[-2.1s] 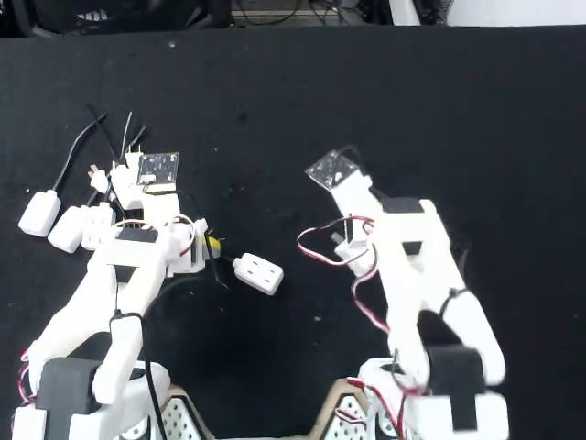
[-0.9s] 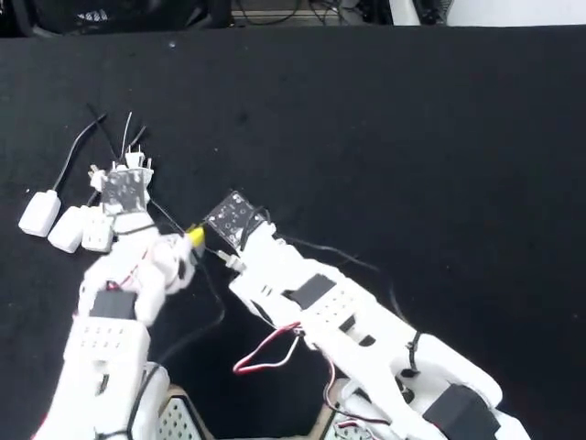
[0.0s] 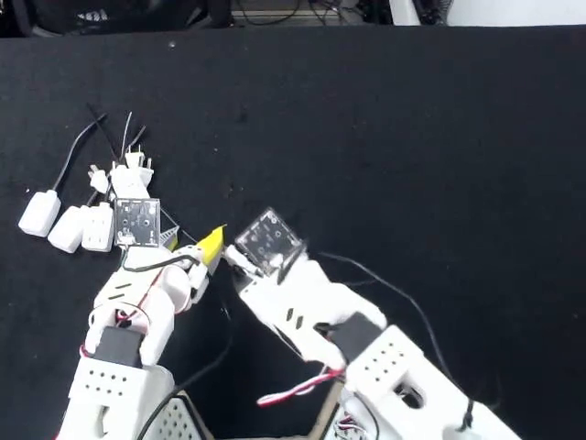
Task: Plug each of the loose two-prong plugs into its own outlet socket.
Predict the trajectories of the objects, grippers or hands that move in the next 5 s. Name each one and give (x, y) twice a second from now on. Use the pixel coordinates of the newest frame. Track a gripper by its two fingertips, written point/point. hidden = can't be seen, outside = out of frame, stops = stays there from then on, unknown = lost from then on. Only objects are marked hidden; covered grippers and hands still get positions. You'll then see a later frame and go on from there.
right gripper: (233, 267)/(243, 255) (233, 268)/(244, 256) (233, 265)/(244, 253) (267, 261)/(278, 251) (352, 255)/(363, 248) (355, 244)/(367, 239) (357, 237)/(369, 233) (354, 247)/(366, 242) (353, 248)/(365, 242) (353, 249)/(364, 243) (346, 251)/(357, 244)

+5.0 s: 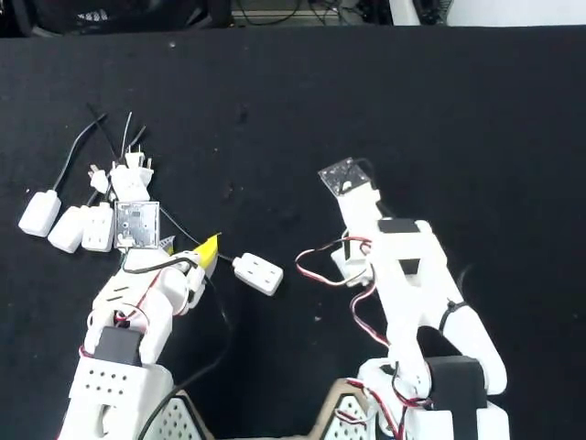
white two-prong plug with black cord: hidden hidden hidden hidden hidden hidden hidden hidden hidden (264, 245) (251, 253)
right gripper: (346, 251)/(357, 244) (365, 249)/(377, 244) (375, 247)/(387, 242) (363, 258)/(375, 252) (358, 264)/(369, 257) (358, 266)/(369, 258) (360, 266)/(371, 258) (330, 260)/(341, 251) (291, 253)/(302, 244) (263, 253)/(273, 243) (249, 262)/(259, 251)

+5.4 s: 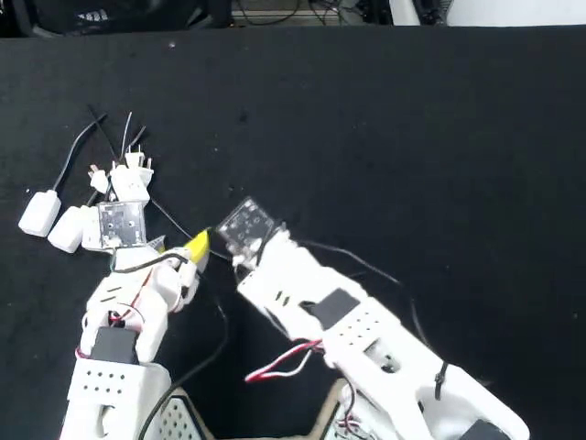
white outlet socket with black cord: (259, 273) hidden hidden hidden hidden hidden hidden hidden hidden (270, 249) (270, 243)
white two-prong plug with black cord: (242, 259) hidden hidden (230, 266) (232, 264) (233, 263) (234, 251) hidden hidden hidden hidden
left gripper: (209, 228)/(165, 236) (215, 231)/(172, 234) (221, 232)/(177, 233) (223, 229)/(177, 230) (223, 229)/(177, 230) (223, 229)/(177, 230) (225, 236)/(180, 236) (186, 225)/(142, 238) (157, 216)/(115, 238) stops
right gripper: (239, 269)/(249, 258) (231, 273)/(241, 261) (227, 277)/(236, 265) (229, 277)/(239, 265) (230, 276)/(240, 263) (230, 274)/(241, 262) (232, 263)/(243, 252) (246, 276)/(255, 265) (265, 277)/(275, 267) (292, 252)/(302, 243) (294, 237)/(305, 228)

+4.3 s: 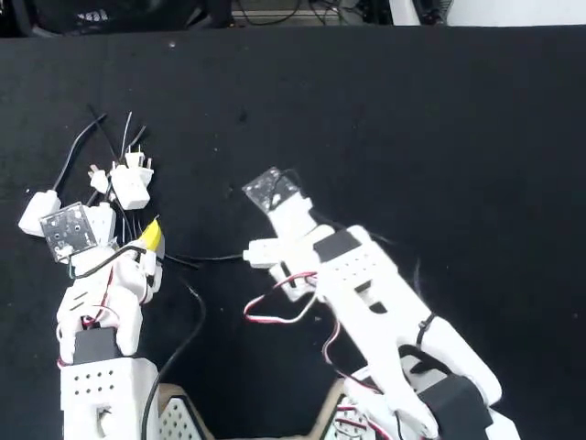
left gripper: (157, 216)/(115, 238) (157, 215)/(115, 237) (163, 220)/(121, 241) (165, 220)/(123, 241) (167, 221)/(125, 240) (168, 221)/(126, 240) (168, 221)/(126, 240) (168, 221)/(126, 240) (158, 221)/(118, 242) (145, 220)/(106, 244) (145, 220)/(106, 244)
right gripper: (285, 260)/(295, 250) (307, 236)/(318, 227) (268, 238)/(279, 230) (273, 236)/(284, 228) (277, 233)/(289, 226) (281, 230)/(294, 225) (273, 229)/(284, 221) (266, 227)/(275, 217) (265, 234)/(270, 222) (271, 244)/(274, 231) (351, 192)/(359, 182)

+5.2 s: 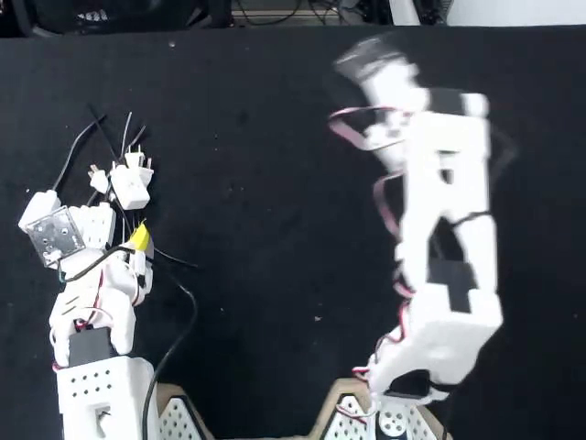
white outlet socket with black cord: hidden (485, 159) (494, 161) hidden hidden (500, 167) stops
white two-prong plug with black cord: (134, 160) (134, 160) (134, 160) (134, 160) (134, 160) (134, 160) (134, 160) (132, 156) (131, 152) (132, 143) (138, 140)
left gripper: (145, 220)/(106, 244) (145, 220)/(106, 244) (145, 220)/(106, 244) (148, 220)/(108, 244) (151, 220)/(111, 244) (151, 220)/(111, 244) (152, 220)/(112, 243) (147, 200)/(113, 210) (141, 180)/(113, 177) (144, 171)/(117, 167) (151, 170)/(125, 166)
right gripper: (402, 155)/(413, 147) (490, 158)/(503, 159) (500, 160)/(513, 162) (490, 134)/(509, 137) (480, 108)/(504, 113) (385, 131)/(410, 126) (298, 245)/(318, 232) (297, 249)/(317, 236) (297, 253)/(317, 239) stops

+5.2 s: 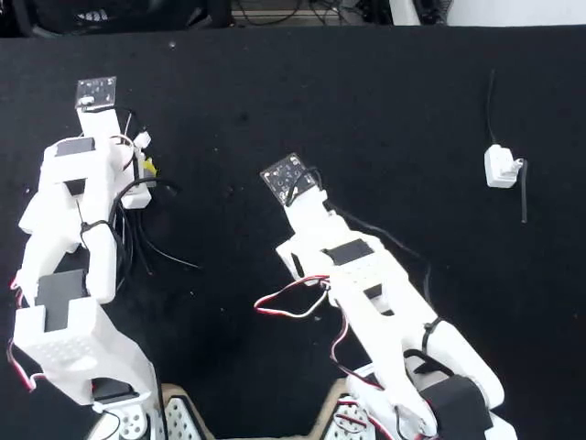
white outlet socket with black cord: (131, 187) (133, 192) (127, 197) (119, 195) (112, 188) hidden hidden hidden (217, 271) (250, 278) (265, 281)
white two-prong plug with black cord: (142, 140) (143, 145) (138, 154) (134, 131) (152, 129) (213, 201) (211, 213) (194, 210) (201, 218) (245, 243) (275, 241)
left gripper: (155, 171)/(128, 167) (157, 175)/(130, 170) (148, 181)/(129, 178) (136, 170)/(125, 168) (149, 175)/(139, 172) (206, 226)/(196, 223) (206, 236)/(196, 233) (191, 236)/(181, 232) (198, 244)/(188, 240) (238, 266)/(228, 260) (271, 260)/(262, 254)
right gripper: (297, 254)/(317, 240) (297, 254)/(317, 240) (297, 254)/(317, 240) (298, 253)/(319, 239) (306, 246)/(331, 234) (323, 233)/(352, 224) (326, 230)/(356, 222) (326, 230)/(356, 222) (331, 228)/(362, 222) (344, 224)/(376, 222) (361, 216)/(396, 220)

